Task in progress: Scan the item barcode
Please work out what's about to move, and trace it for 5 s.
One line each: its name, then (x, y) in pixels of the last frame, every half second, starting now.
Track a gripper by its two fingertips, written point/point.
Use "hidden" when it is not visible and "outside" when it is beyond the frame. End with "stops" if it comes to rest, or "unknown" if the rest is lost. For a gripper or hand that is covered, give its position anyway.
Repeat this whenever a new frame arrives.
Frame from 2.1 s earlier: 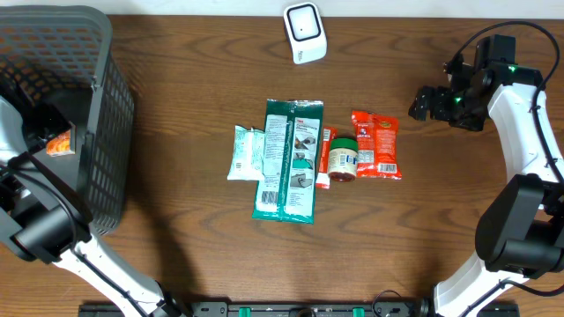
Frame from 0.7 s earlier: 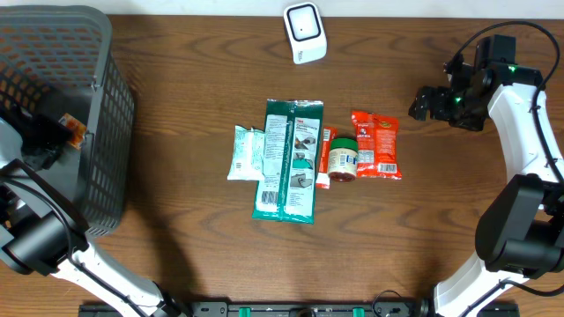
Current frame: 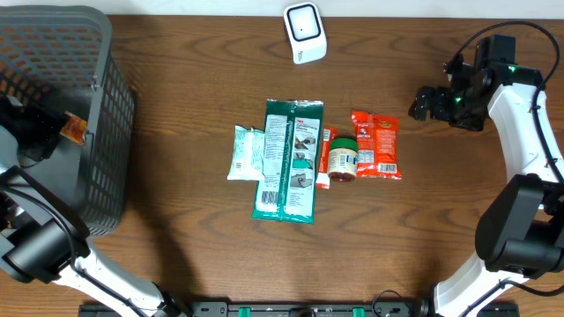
small orange box: (73, 128) (74, 128) (74, 129) (67, 126) (38, 98) hidden hidden hidden (206, 140) hidden hidden
robot's left gripper: (48, 140)/(58, 121) (55, 144)/(65, 127) (60, 144)/(67, 133) (61, 139)/(62, 138) (4, 104)/(5, 102) (108, 121)/(111, 120) (168, 141)/(170, 140) (196, 146)/(198, 146) (206, 152)/(208, 153) (204, 154)/(214, 157) (215, 147)/(229, 150)

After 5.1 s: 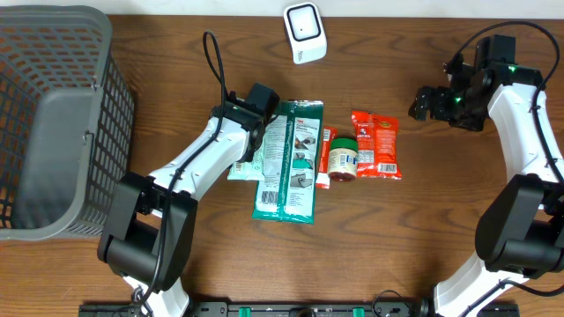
robot's left gripper: (216, 148)/(231, 151) (199, 126)/(233, 124) (189, 133)/(225, 127) (199, 144)/(229, 141) (205, 150)/(224, 149) (202, 152)/(227, 150) (213, 154)/(224, 154) (210, 156)/(229, 157) (204, 141)/(230, 142) (171, 124)/(204, 115) (166, 126)/(203, 115)

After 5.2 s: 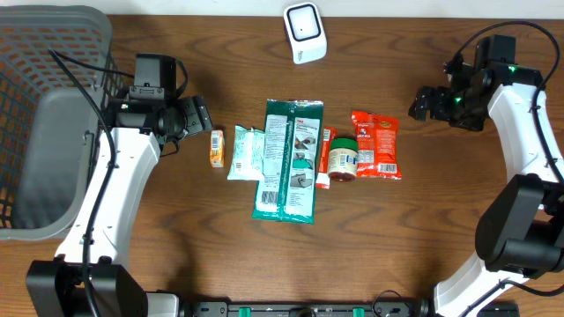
robot's right gripper: (411, 111)/(449, 120) (411, 111)/(449, 120) (411, 111)/(449, 120) (411, 111)/(449, 120) (412, 106)/(450, 114) (395, 87)/(426, 93) (359, 92)/(385, 95) (340, 129)/(381, 131) (332, 143)/(369, 145) (328, 147)/(362, 150) (327, 152)/(354, 154)

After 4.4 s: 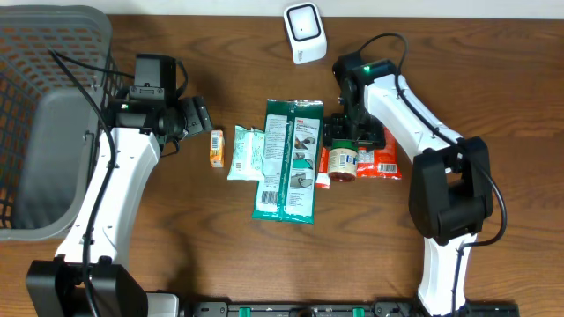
jar with green lid: (343, 159) (342, 160) (341, 158) (340, 153) (340, 140) (347, 135) (352, 137) stops
robot's right gripper: (328, 148)/(364, 150) (326, 150)/(357, 152) (327, 154)/(351, 156) (328, 150)/(352, 150) (332, 127)/(357, 126) (340, 130)/(365, 128) (340, 140)/(372, 134) (340, 111)/(385, 106) (336, 127)/(377, 123) (335, 138)/(373, 135) (336, 137)/(368, 134)

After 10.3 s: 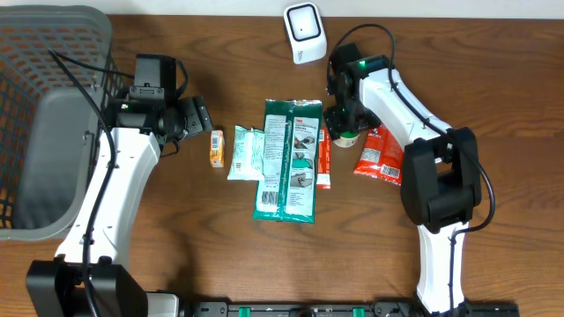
jar with green lid: (347, 132) (347, 129) (347, 129) (347, 128) (347, 128) hidden hidden hidden (349, 14) hidden hidden
robot's right gripper: (334, 136)/(360, 130) (335, 133)/(360, 126) (335, 131)/(361, 125) (336, 131)/(360, 126) (334, 133)/(362, 123) (334, 131)/(362, 125) (337, 131)/(360, 126) (337, 72)/(365, 67) (318, 11)/(346, 7) outside outside

